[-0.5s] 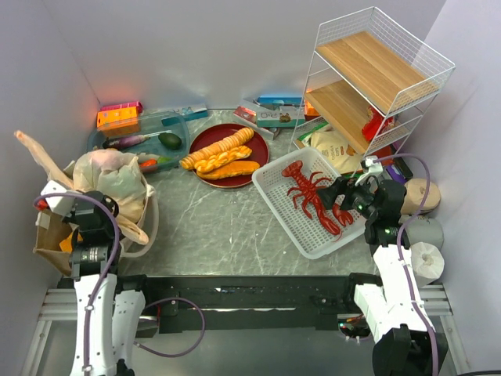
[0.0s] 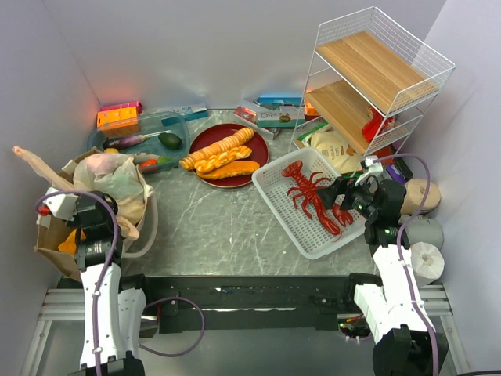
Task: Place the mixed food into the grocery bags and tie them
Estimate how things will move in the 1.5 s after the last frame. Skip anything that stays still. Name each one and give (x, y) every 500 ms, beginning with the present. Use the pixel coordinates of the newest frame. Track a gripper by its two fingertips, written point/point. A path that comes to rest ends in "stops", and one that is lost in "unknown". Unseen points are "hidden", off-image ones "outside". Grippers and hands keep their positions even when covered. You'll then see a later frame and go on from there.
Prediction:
robot's left gripper: (91, 208)/(96, 199) (68, 198)/(95, 176) (141, 138)/(173, 134) (180, 138)/(208, 140)
robot's right gripper: (317, 189)/(338, 186) (317, 189)/(337, 186) (304, 173)/(326, 168) (310, 165)/(336, 159)

